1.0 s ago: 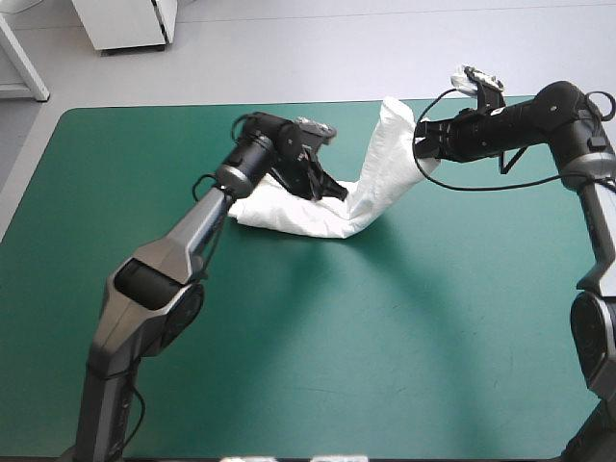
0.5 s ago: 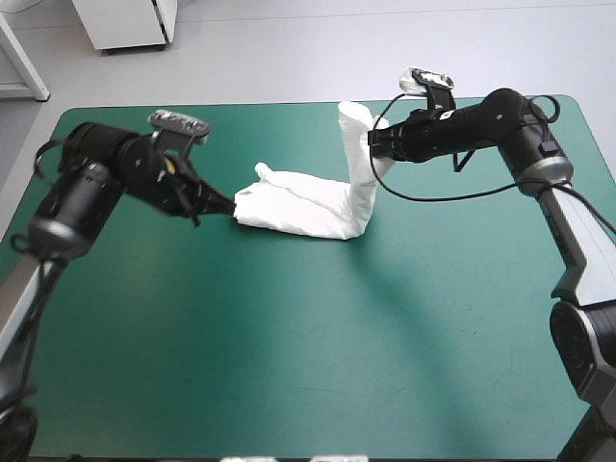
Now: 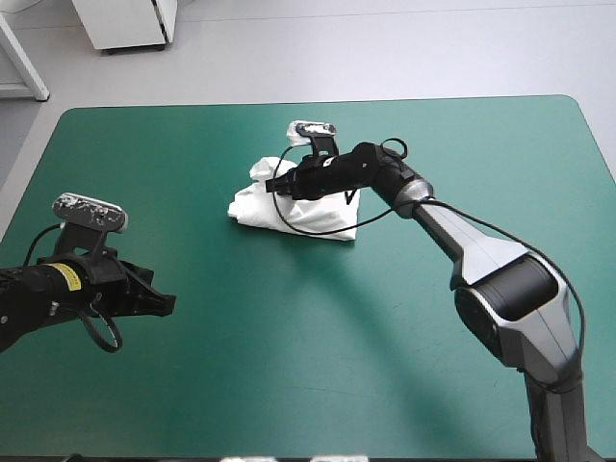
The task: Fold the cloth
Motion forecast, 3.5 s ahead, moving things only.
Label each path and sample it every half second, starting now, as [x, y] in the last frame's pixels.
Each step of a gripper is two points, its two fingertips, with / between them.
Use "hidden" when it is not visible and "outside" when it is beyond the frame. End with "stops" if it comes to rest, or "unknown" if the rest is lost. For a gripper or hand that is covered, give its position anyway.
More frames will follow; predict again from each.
white cloth: [297, 201] [294, 203] [294, 203] [294, 203] [297, 203] [317, 202] [337, 201] [404, 223]
left gripper: [172, 311]/[175, 298] [183, 316]/[186, 302] stops
right gripper: [267, 190]/[267, 182] [266, 189]/[265, 177] [301, 180]/[295, 159] [342, 190]/[329, 165] [341, 207]/[329, 183] [353, 204]/[345, 187] [364, 202]/[361, 191] [426, 226]/[427, 219]

